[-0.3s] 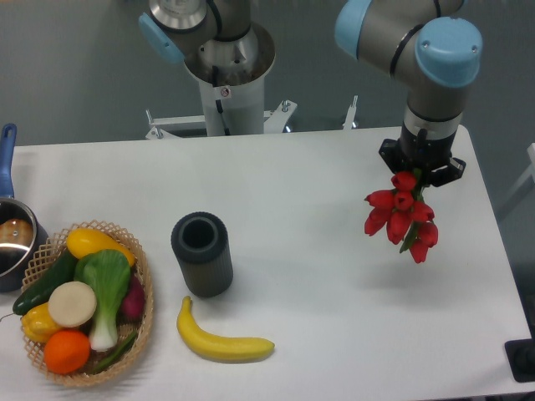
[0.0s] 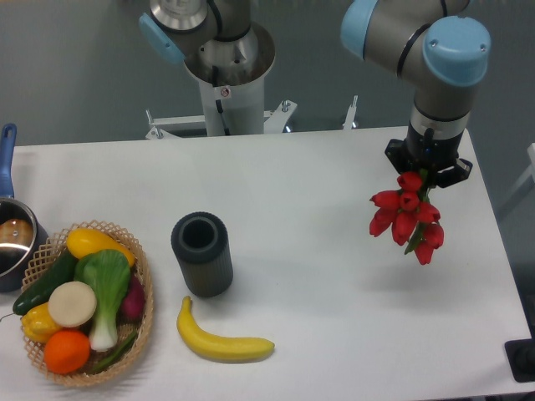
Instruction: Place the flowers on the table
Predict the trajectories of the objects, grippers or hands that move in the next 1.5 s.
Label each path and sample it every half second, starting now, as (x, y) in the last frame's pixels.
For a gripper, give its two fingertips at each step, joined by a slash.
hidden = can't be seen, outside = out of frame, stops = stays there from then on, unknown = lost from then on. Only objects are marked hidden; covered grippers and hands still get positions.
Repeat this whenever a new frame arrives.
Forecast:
red tulip bouquet: (408, 215) (399, 220) (354, 245) (319, 263)
robot gripper: (420, 179)/(431, 181) (412, 185)/(423, 187) (372, 211)/(383, 214) (337, 215)/(372, 231)

